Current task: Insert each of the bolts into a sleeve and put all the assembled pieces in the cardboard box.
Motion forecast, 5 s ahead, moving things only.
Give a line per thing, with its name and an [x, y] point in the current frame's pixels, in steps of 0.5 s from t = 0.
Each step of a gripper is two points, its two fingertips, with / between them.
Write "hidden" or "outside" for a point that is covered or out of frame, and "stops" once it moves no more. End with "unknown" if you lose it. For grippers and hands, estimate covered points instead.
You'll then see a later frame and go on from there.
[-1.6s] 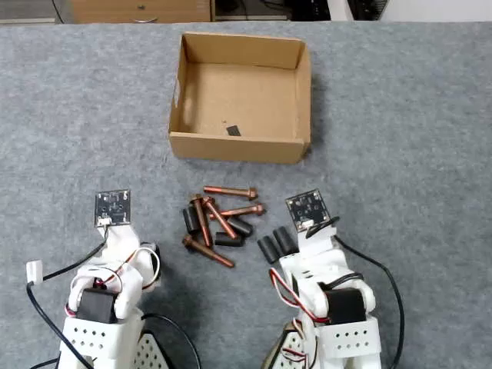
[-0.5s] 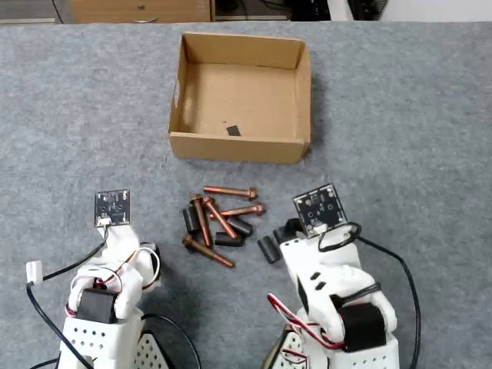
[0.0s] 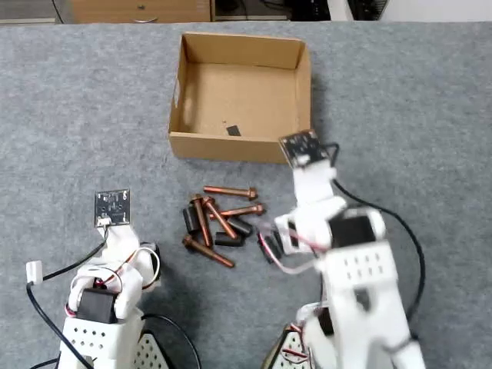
black sleeve: [284, 240] [284, 240] [284, 240] hidden hidden hidden [286, 239] hidden hidden [361, 188] [360, 198]
left gripper: [146, 249]/[154, 249] [146, 249]/[154, 249] [146, 249]/[154, 249] [146, 249]/[154, 249] [146, 249]/[154, 249] [146, 249]/[154, 249] [146, 249]/[154, 249] [139, 237]/[147, 237] [131, 212]/[141, 212] [151, 178]/[163, 182] [200, 173]/[211, 185]
right gripper: [286, 221]/[302, 216] [280, 227]/[296, 221] [273, 232]/[290, 227] [274, 237]/[291, 231] [276, 241]/[294, 234] [277, 242]/[295, 236] [278, 242]/[294, 236] [301, 209]/[318, 205] [335, 168]/[355, 168] [348, 190]/[372, 193] [347, 198]/[371, 205]

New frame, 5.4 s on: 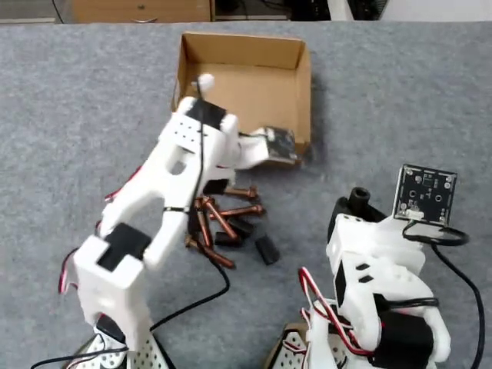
black sleeve: [358, 201] [356, 202] [355, 204] [356, 202] [357, 198] [308, 201] [259, 204] [217, 208] [207, 216] [211, 211] [210, 209]
copper bolt: [231, 191] [231, 191] [231, 191] [231, 191] hidden hidden hidden [175, 153] [184, 169] [183, 177] [183, 175]
left gripper: [220, 171]/[214, 192] [231, 183]/[229, 204] [234, 184]/[232, 203] [236, 187]/[235, 198] [233, 128]/[235, 138] [208, 133]/[214, 139] [184, 137]/[193, 139] [166, 143]/[178, 143] [174, 156]/[187, 157] [174, 164]/[186, 166] [173, 162]/[186, 163]
right gripper: [345, 201]/[369, 208] [343, 202]/[367, 208] [342, 204]/[366, 210] [343, 202]/[367, 208] [344, 198]/[367, 204] [296, 203]/[318, 203] [249, 208]/[269, 203] [209, 214]/[227, 204] [198, 222]/[217, 210] [201, 216]/[221, 206] [201, 214]/[220, 203]

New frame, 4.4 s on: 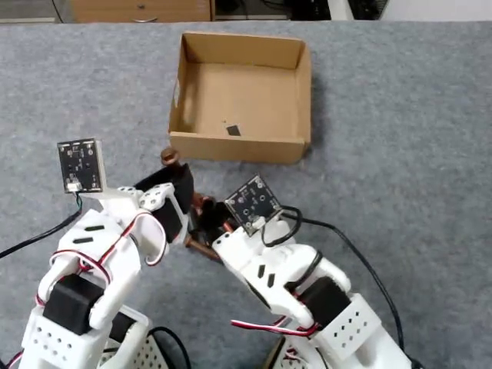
copper bolt: [183, 178] [183, 175] [182, 173] [182, 171] [185, 173] [194, 178] [194, 178] [194, 179] [194, 180] [200, 192] [206, 202]
left gripper: [174, 165]/[186, 166] [173, 162]/[186, 163] [173, 160]/[186, 161] [173, 158]/[185, 158] [176, 160]/[188, 160] [186, 165]/[198, 165] [186, 165]/[199, 166] [186, 165]/[199, 166] [186, 166]/[199, 167] [192, 180]/[205, 181] [196, 189]/[214, 192]

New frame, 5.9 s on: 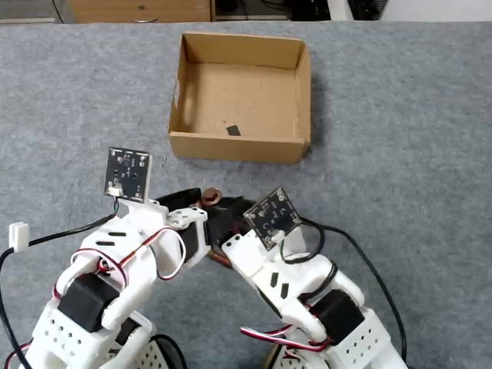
black sleeve: [221, 212] [263, 173] [273, 123] [275, 69] hidden [293, 118] [293, 118] hidden hidden hidden [294, 118]
copper bolt: [220, 211] [263, 173] [274, 124] [276, 71] [280, 108] [287, 120] [293, 121] hidden hidden hidden [294, 121]
left gripper: [198, 191]/[238, 201] [171, 165]/[211, 167] [158, 191]/[184, 191] [148, 229]/[157, 229] [154, 240]/[163, 240] [156, 244]/[165, 244] stops
right gripper: [212, 214]/[231, 201] [253, 172]/[273, 165] [264, 122]/[283, 117] [267, 70]/[285, 66] [272, 106]/[289, 104] [274, 110]/[295, 108] [281, 80]/[307, 78] [277, 99]/[307, 95] [268, 153]/[295, 146] [260, 212]/[282, 202] [255, 247]/[274, 236]

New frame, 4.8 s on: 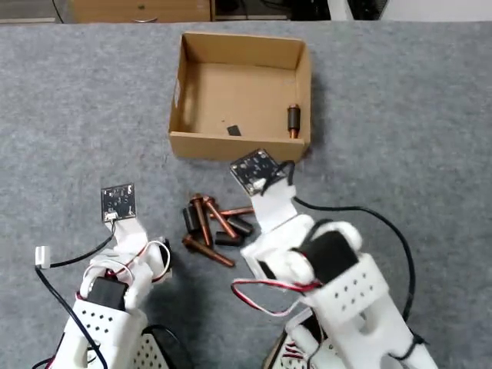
black sleeve: hidden [267, 251] [267, 251] [267, 251] [264, 249] hidden [291, 155] [328, 121] [361, 101] [378, 103] [373, 106]
left gripper: [156, 244]/[165, 244] [156, 244]/[165, 244] [156, 244]/[165, 244] [156, 244]/[165, 244] [156, 244]/[165, 244] [156, 245]/[165, 245] [158, 240]/[169, 241] [174, 223]/[189, 224] [196, 206]/[215, 202] [201, 196]/[219, 190] [200, 194]/[218, 188]
right gripper: [254, 247]/[274, 235] [256, 248]/[274, 238] [254, 253]/[273, 242] [256, 254]/[274, 245] [256, 242]/[272, 234] [260, 206]/[279, 197] [279, 161]/[303, 153] [315, 123]/[340, 121] [346, 100]/[373, 103] [362, 101]/[390, 106] [357, 105]/[384, 109]

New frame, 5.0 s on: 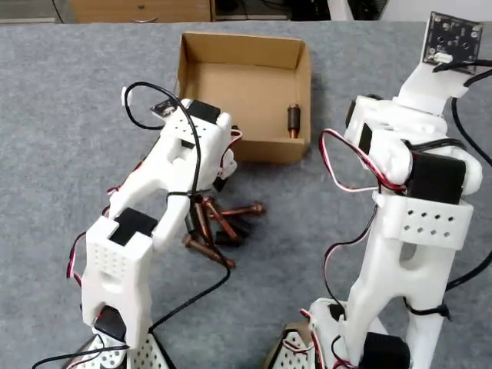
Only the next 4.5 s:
black sleeve: [373, 106] [369, 108] [369, 108] [368, 107] [368, 107] [368, 107] [368, 108] [344, 119] [293, 151] [272, 200]
copper bolt: [219, 217] [219, 217] [219, 217] [219, 217] [219, 217] [218, 208] [215, 178] [193, 100] [168, 108] [169, 166]
black sleeve: [191, 220] [191, 220] hidden [191, 220] [191, 220] hidden hidden [167, 229] stops
left gripper: [200, 194]/[218, 188] [203, 204]/[220, 198] [212, 207]/[230, 200] [208, 209]/[223, 202] [207, 210]/[221, 203] [206, 199]/[218, 192] [203, 165]/[213, 160] [180, 80]/[192, 76] [154, 85]/[168, 83] [155, 145]/[169, 145]
right gripper: [357, 105]/[384, 109] [354, 107]/[381, 111] [354, 107]/[381, 111] [354, 106]/[380, 110] [354, 105]/[380, 110] [354, 105]/[380, 110] [353, 106]/[379, 111] [330, 119]/[355, 119] [281, 156]/[305, 149] [260, 206]/[284, 195]

